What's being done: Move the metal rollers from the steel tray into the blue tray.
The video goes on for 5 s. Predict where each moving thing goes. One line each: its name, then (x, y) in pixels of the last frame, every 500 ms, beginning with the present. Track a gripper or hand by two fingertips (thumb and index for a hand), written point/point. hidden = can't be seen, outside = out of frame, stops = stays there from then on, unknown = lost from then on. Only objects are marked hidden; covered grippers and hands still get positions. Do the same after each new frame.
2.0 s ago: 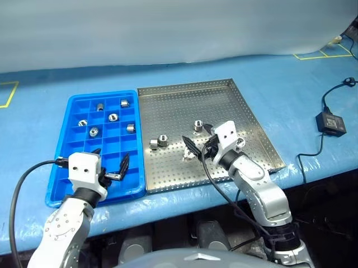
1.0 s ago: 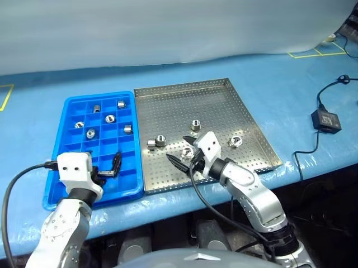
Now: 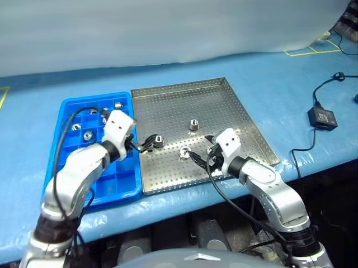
metal roller: (185, 152) (175, 151) (167, 152) (131, 126) (99, 137) (87, 144) (75, 151) hidden hidden hidden hidden
metal roller: (149, 145) hidden hidden (135, 150) (145, 147) (150, 146) (155, 145) (153, 145) (149, 145) (142, 146) (139, 137)
metal roller: (158, 141) hidden hidden (144, 145) (153, 142) (158, 142) (163, 141) (162, 141) (158, 142) (151, 143) (148, 134)
metal roller: (213, 151) (202, 148) (195, 147) hidden hidden hidden (218, 152) hidden (215, 151) hidden hidden
metal roller: (194, 125) (181, 124) (174, 123) (177, 123) (188, 124) (194, 125) (199, 126) (198, 125) (193, 125) (185, 124) (180, 124)
left gripper: (136, 122)/(157, 135) (170, 137)/(180, 155) (171, 146)/(178, 159) (135, 120)/(144, 123) (99, 130)/(109, 129) (84, 136)/(95, 136) (69, 142)/(81, 142) (116, 127)/(133, 141) (138, 129)/(151, 148) (140, 138)/(144, 155) (141, 135)/(144, 148)
right gripper: (185, 150)/(205, 136) (187, 156)/(206, 142) (185, 156)/(205, 143) (165, 150)/(183, 134) (151, 151)/(167, 131) (146, 154)/(162, 133) (142, 157)/(157, 136) (158, 151)/(174, 133) (164, 153)/(181, 137) (165, 154)/(183, 139) (165, 148)/(184, 134)

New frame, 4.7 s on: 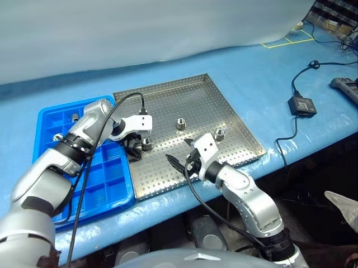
metal roller: hidden hidden hidden (68, 156) (67, 157) (65, 158) (65, 158) (67, 156) (78, 149) (79, 149) (84, 145)
metal roller: (138, 147) (140, 131) (139, 122) (136, 124) (147, 124) hidden hidden (96, 134) hidden hidden hidden
metal roller: (147, 144) (148, 128) (146, 118) (138, 115) (148, 114) (155, 116) (164, 114) (170, 115) (142, 135) (138, 131) (130, 137)
metal roller: (181, 124) (179, 124) (178, 123) hidden hidden hidden hidden hidden (202, 126) (202, 127) (208, 128)
left gripper: (139, 142)/(140, 157) (143, 130)/(146, 141) (142, 122)/(149, 130) (136, 121)/(146, 125) (146, 122)/(158, 127) (150, 124)/(164, 131) (125, 127)/(140, 131) (87, 137)/(100, 137) (66, 169)/(78, 168) (59, 169)/(83, 167) (41, 175)/(72, 167)
right gripper: (166, 154)/(184, 139) (164, 145)/(184, 131) (160, 131)/(180, 122) (153, 110)/(173, 111) (143, 109)/(164, 111) (143, 112)/(157, 112) (155, 107)/(163, 107) (161, 108)/(168, 107) (132, 137)/(139, 131) (128, 133)/(134, 127) (120, 140)/(126, 134)

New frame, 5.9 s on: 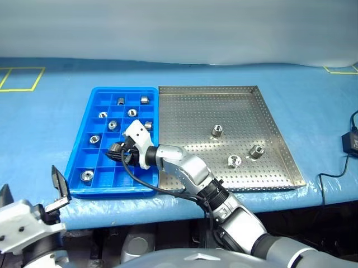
metal roller: (95, 139) (102, 135) (110, 132) hidden (161, 119) hidden hidden (138, 123) (125, 127) (121, 128) (117, 129)
metal roller: (87, 176) (93, 171) (100, 166) hidden hidden (140, 148) (134, 150) (123, 153) (112, 159) (109, 160) (106, 161)
metal roller: (116, 149) (116, 146) (116, 143) (109, 142) (110, 135) (130, 120) (150, 114) (149, 132) (138, 140) (132, 143) (126, 148)
metal roller: (234, 161) (241, 165) (247, 170) (268, 185) (290, 209) (286, 205) (280, 199) (269, 188) (258, 179) (255, 177) (252, 176)
metal roller: (217, 131) (224, 133) (232, 136) (257, 148) (285, 167) (280, 164) (273, 159) (260, 151) (246, 144) (242, 142) (239, 141)
left gripper: (7, 184)/(53, 165) (1, 198)/(47, 173) (0, 212)/(45, 180) (0, 223)/(41, 186) (0, 224)/(45, 189) (7, 207)/(52, 178) (15, 193)/(59, 170) (19, 187)/(61, 167) (21, 184)/(63, 164) stops
right gripper: (106, 154)/(112, 145) (106, 151)/(113, 142) (106, 148)/(113, 139) (98, 148)/(106, 138) (99, 140)/(107, 131) (119, 124)/(127, 116) (141, 117)/(149, 111) (141, 137)/(148, 129) (130, 145)/(136, 136) (123, 149)/(130, 140) (116, 154)/(124, 145)

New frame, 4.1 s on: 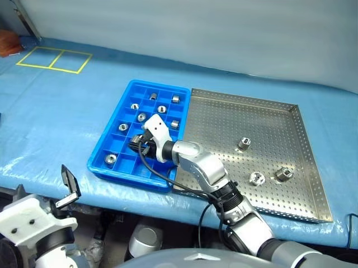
metal roller: (123, 127) (120, 128) (118, 129) (119, 128) (117, 130) (91, 141) hidden (61, 161) stops
metal roller: (111, 159) (108, 160) (106, 161) (107, 160) (109, 159) hidden (63, 193) (56, 200) stops
metal roller: (136, 140) (131, 144) (126, 148) (127, 147) (125, 150) (104, 161) hidden (78, 179) (79, 178) stops
metal roller: (257, 179) (254, 177) (252, 176) (253, 176) (256, 178) hidden (215, 156) (208, 153) (206, 154) (206, 151) (202, 154)
metal roller: (244, 143) (241, 142) (239, 141) (241, 141) (243, 142) hidden (196, 129) (188, 127) stops
left gripper: (21, 184)/(63, 164) (23, 184)/(64, 164) (23, 184)/(65, 164) (22, 186)/(63, 166) (31, 178)/(71, 161) (69, 133)/(104, 129) (117, 134)/(145, 139) (147, 144)/(171, 154) (149, 148)/(173, 159) stops
right gripper: (129, 145)/(135, 136) (122, 150)/(129, 141) (117, 153)/(124, 144) (117, 152)/(125, 142) (119, 141)/(136, 129) (153, 89)/(173, 84) (180, 117)/(201, 112) (192, 144)/(212, 138) (191, 153)/(208, 144) (197, 151)/(208, 143) (189, 153)/(203, 144)
human hand: outside outside outside outside outside outside outside (239, 109)/(233, 108) (207, 142)/(197, 141) (209, 150)/(201, 145) (205, 146)/(196, 144)

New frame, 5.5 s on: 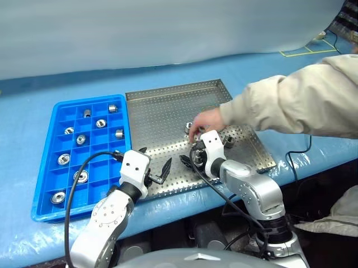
metal roller: (64, 159) (64, 159) (64, 159) (66, 158) (68, 156) (73, 153) (80, 148) (86, 144) (90, 142) (96, 139) (90, 142)
metal roller: (58, 198) (58, 198) (58, 198) (60, 196) (62, 193) (66, 190) (72, 185) (77, 180) (80, 177) (85, 173) (80, 177)
metal roller: (81, 176) (81, 176) (81, 176) (83, 175) (85, 174) (89, 171) (95, 166) (100, 163) (103, 161) (108, 159) (103, 161)
metal roller: (199, 157) (172, 138) (166, 137) (168, 141) (170, 143) (153, 128) (129, 120) (125, 134) (126, 133) (130, 139) (126, 142)
metal roller: (190, 128) (190, 128) (190, 128) (192, 128) (194, 128) (198, 129) (205, 130) (210, 131) (213, 132) (218, 133) hidden
left gripper: (147, 147)/(171, 157) (147, 147)/(171, 157) (144, 145)/(169, 154) (144, 148)/(170, 159) (145, 153)/(171, 166) (129, 155)/(157, 165) (102, 159)/(134, 163) (94, 166)/(127, 168) (94, 170)/(128, 170) (93, 171)/(128, 171) (109, 158)/(141, 161)
right gripper: (180, 156)/(199, 145) (180, 156)/(199, 145) (178, 150)/(195, 139) (171, 146)/(186, 137) (162, 143)/(176, 136) (144, 130)/(155, 122) (121, 125)/(131, 116) (118, 140)/(127, 130) (117, 138)/(127, 128) (115, 142)/(128, 129) (128, 112)/(146, 103)
human hand: (200, 142)/(191, 142) (173, 139)/(171, 132) (224, 113)/(221, 112) outside outside outside outside outside outside outside outside

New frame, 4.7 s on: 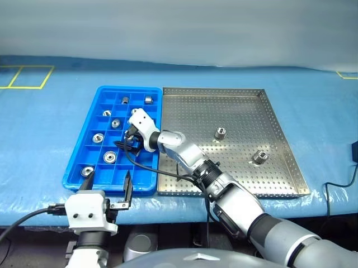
metal roller: (98, 138) (85, 145) (76, 151) (74, 153) (74, 153) (74, 153) stops
metal roller: (87, 171) (76, 181) (69, 188) (68, 190) (68, 190) (67, 190) (67, 191) stops
metal roller: (110, 157) (99, 164) (91, 169) (89, 171) (89, 171) stops
metal roller: (133, 140) (121, 144) (113, 147) (111, 148) (111, 149) stops
metal roller: (220, 133) hidden hidden hidden (211, 140) (211, 141) (211, 127) hidden hidden hidden hidden
left gripper: (94, 170)/(129, 170) (118, 152)/(149, 158) (137, 150)/(165, 158) (141, 150)/(169, 159) (142, 151)/(169, 160) (143, 151)/(170, 161) stops
right gripper: (114, 142)/(129, 128) (140, 101)/(159, 94) (175, 116)/(200, 112) (189, 127)/(213, 124) (198, 135)/(220, 132) (201, 138)/(222, 136) (201, 135)/(223, 133) (202, 124)/(225, 122) (204, 113)/(227, 112) (203, 115)/(229, 118) (210, 119)/(224, 120)
human hand: outside outside (336, 178)/(334, 170) (284, 147)/(284, 141) (240, 123)/(240, 120) (219, 131)/(214, 127) (213, 126)/(205, 123) outside outside outside outside

